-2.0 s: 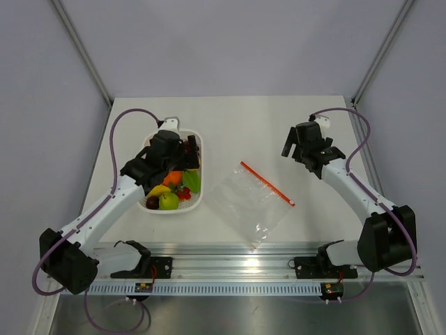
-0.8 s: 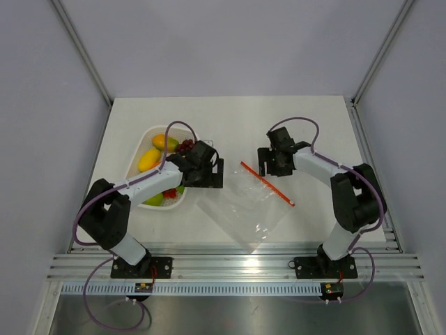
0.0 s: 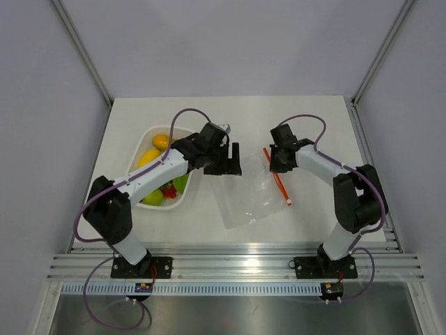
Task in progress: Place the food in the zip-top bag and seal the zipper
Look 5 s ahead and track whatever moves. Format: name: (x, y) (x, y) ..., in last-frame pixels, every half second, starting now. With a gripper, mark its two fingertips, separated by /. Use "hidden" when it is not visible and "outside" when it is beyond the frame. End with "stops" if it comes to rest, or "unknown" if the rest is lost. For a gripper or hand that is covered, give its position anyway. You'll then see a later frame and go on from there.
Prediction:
clear zip-top bag with orange zipper: (249, 190) (246, 172) (238, 174) (237, 172) (237, 171) (233, 168) (240, 157) (252, 142) (273, 134) (267, 150) (255, 168)
robot's left gripper: (222, 173)/(241, 173) (243, 172)/(258, 171) (250, 177)/(265, 179) (253, 175)/(262, 175) (252, 171)/(252, 171) (248, 166)/(248, 166) (249, 166)/(249, 166) (250, 111)/(250, 111) (249, 133)/(249, 133) (231, 156)/(231, 156) (220, 166)/(232, 165)
robot's right gripper: (274, 171)/(274, 171) (271, 162)/(271, 162) (267, 163)/(267, 163) (265, 164)/(265, 164) (263, 155)/(275, 162) (257, 153)/(270, 160) (256, 161)/(259, 163) (277, 118)/(277, 118) (291, 113)/(291, 113) (268, 147)/(268, 147) (257, 154)/(257, 154)

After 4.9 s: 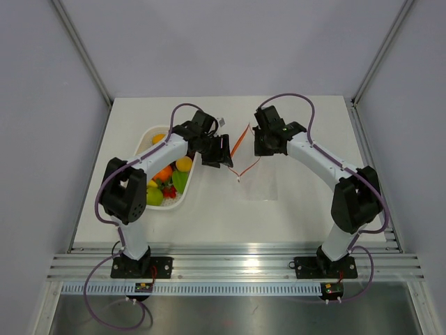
clear zip-top bag with orange zipper: (255, 168) (254, 168) (251, 166) (247, 165) (252, 165) (254, 165) (255, 166) (252, 168) (235, 169) (235, 169) (228, 162)
small round yellow fruit: (184, 164) (184, 164) (184, 164) (184, 164) (184, 164) (184, 164) (184, 164) (184, 165) (184, 167) (183, 155) (199, 152)
robot's left gripper: (220, 166)/(232, 165) (224, 156)/(236, 155) (233, 158)/(236, 158) (216, 156)/(231, 155) (208, 145)/(225, 145) (178, 150)/(198, 146) (170, 168)/(188, 160) (175, 169)/(192, 161) (177, 169)/(190, 163) (177, 157)/(189, 151) (194, 152)/(204, 146)
robot's right gripper: (258, 154)/(258, 154) (249, 153)/(249, 153) (248, 154)/(248, 154) (253, 153)/(253, 153) (252, 150)/(252, 150) (252, 151)/(252, 151) (249, 152)/(249, 152) (245, 155)/(245, 155) (223, 158)/(223, 158) (223, 159)/(223, 159) (213, 150)/(213, 150)

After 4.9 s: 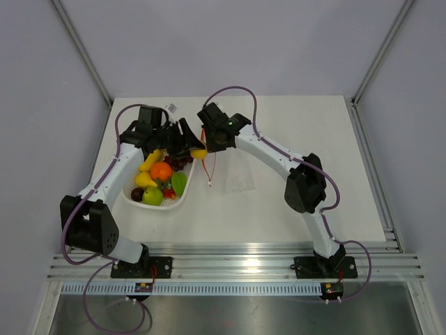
clear zip-top bag with orange zipper: (228, 162) (227, 163) (227, 163) (223, 163) (219, 163) (215, 158) (215, 155) (215, 155) (215, 156) (208, 143) (231, 142)
small round yellow fruit: (199, 151) (202, 152) (200, 151) (200, 155) (204, 161) (210, 168) (214, 166) (213, 167) (215, 168) (204, 157) (239, 155)
robot's left gripper: (193, 153)/(204, 147) (198, 154)/(207, 147) (197, 153)/(206, 146) (195, 157)/(205, 149) (191, 156)/(207, 146) (190, 151)/(205, 143) (191, 155)/(204, 149) (189, 150)/(203, 145) (187, 155)/(201, 150) (198, 139)/(198, 139) (206, 138)/(206, 138)
robot's right gripper: (213, 150)/(213, 150) (214, 151)/(214, 151) (212, 153)/(212, 153) (210, 152)/(210, 152) (209, 151)/(209, 151) (213, 144)/(213, 144) (213, 142)/(213, 142) (213, 143)/(213, 143) (214, 144)/(214, 144) (219, 138)/(219, 138) (249, 117)/(249, 117)

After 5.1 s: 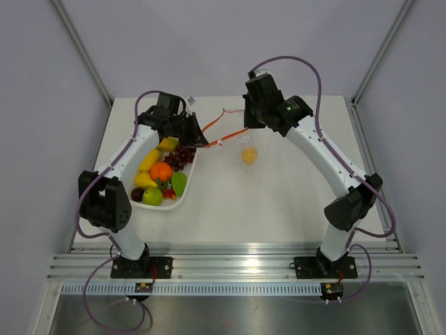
clear zip-top bag with orange zipper: (238, 142) (237, 161) (238, 162) (238, 162) (239, 162) (239, 162) (239, 162) (239, 162) (239, 162) (237, 161) (235, 159)
small round yellow fruit: (249, 155) (245, 173) (248, 173) (249, 173) (249, 173) (249, 173) (249, 173) (249, 173) (248, 172) (246, 169) (247, 166)
orange: (161, 172) (161, 172) (161, 172) (161, 172) (161, 172) (164, 164) (169, 152) (199, 148) (220, 154) (228, 164) (240, 174)
robot's left gripper: (209, 145)/(209, 145) (198, 166)/(214, 161) (172, 146)/(190, 141) (148, 171)/(171, 164) (151, 175)/(172, 167) (154, 177)/(170, 169) (151, 159)/(168, 150) (198, 152)/(211, 145) (216, 162)/(227, 154) (212, 159)/(228, 151) (181, 150)/(195, 142)
robot's right gripper: (247, 122)/(247, 122) (240, 147)/(240, 147) (237, 147)/(237, 147) (234, 148)/(234, 148) (232, 148)/(232, 148) (232, 148)/(232, 148) stops

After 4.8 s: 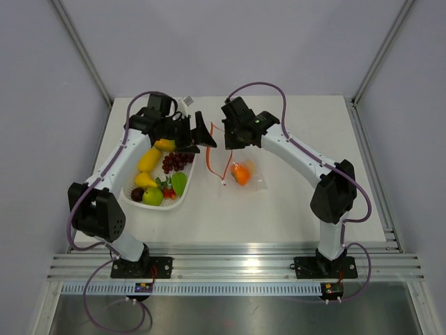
clear zip-top bag with orange zipper: (236, 159) (234, 159) (233, 159) (233, 159) (233, 159) (232, 159) (231, 158) (225, 155) (224, 156) (224, 156) (219, 158)
small round yellow fruit: (247, 167) (246, 165) (244, 165) (244, 165) (244, 165) (243, 165) (242, 164) (237, 162) (236, 161) (234, 161) (229, 161)
orange: (240, 174) (239, 174) (238, 174) (238, 174) (238, 174) (237, 174) (236, 174) (232, 171) (231, 171) (230, 171) (225, 172)
bunch of dark red grapes: (180, 155) (180, 155) (180, 155) (180, 155) (178, 154) (169, 142) (177, 132) (189, 132) (197, 139) (207, 153) (206, 152)
robot's left gripper: (200, 150)/(215, 145) (168, 156)/(186, 150) (168, 150)/(184, 150) (173, 156)/(182, 157) (176, 157)/(177, 157) (167, 135)/(167, 135) (175, 121)/(175, 121) (186, 119)/(186, 119) (193, 126)/(193, 126) (208, 142)/(208, 142) (210, 141)/(211, 140)
robot's right gripper: (229, 147)/(229, 147) (227, 146)/(227, 146) (226, 147)/(226, 147) (225, 147)/(225, 147) (225, 147)/(225, 147) (225, 146)/(225, 146) (225, 146)/(225, 146) (220, 143)/(220, 143) (219, 143)/(219, 143) stops

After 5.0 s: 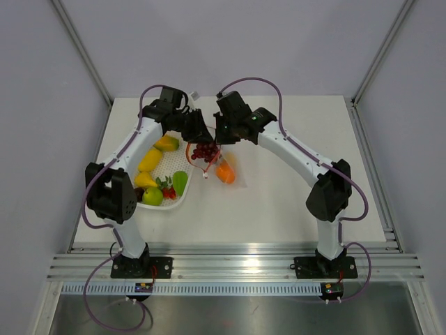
clear zip-top bag with orange zipper: (218, 158) (222, 160) (222, 160) (221, 158) (220, 154) (224, 141) (229, 155) stops
small round yellow fruit: (229, 161) (235, 158) (236, 158) (234, 157) (231, 155) (230, 143) (236, 151) stops
orange: (225, 172) (236, 174) (236, 174) (235, 173) (231, 172) (234, 163) (244, 167) stops
bunch of dark red grapes: (206, 151) (215, 166) (215, 166) (216, 165) (216, 162) (225, 153) (230, 166) stops
robot's left gripper: (210, 142)/(214, 140) (195, 137)/(206, 135) (185, 167)/(198, 164) (192, 159)/(196, 158) (198, 147)/(198, 147) (208, 132)/(208, 132) (186, 150)/(202, 145) (159, 148)/(176, 135) (162, 151)/(173, 136) (164, 150)/(172, 135) (169, 155)/(175, 144)
robot's right gripper: (216, 143)/(216, 143) (217, 144)/(217, 144) (217, 144)/(217, 144) (217, 144)/(217, 144) (221, 140)/(221, 140) (235, 126)/(235, 126) (232, 147)/(232, 147) (229, 145)/(229, 145) stops

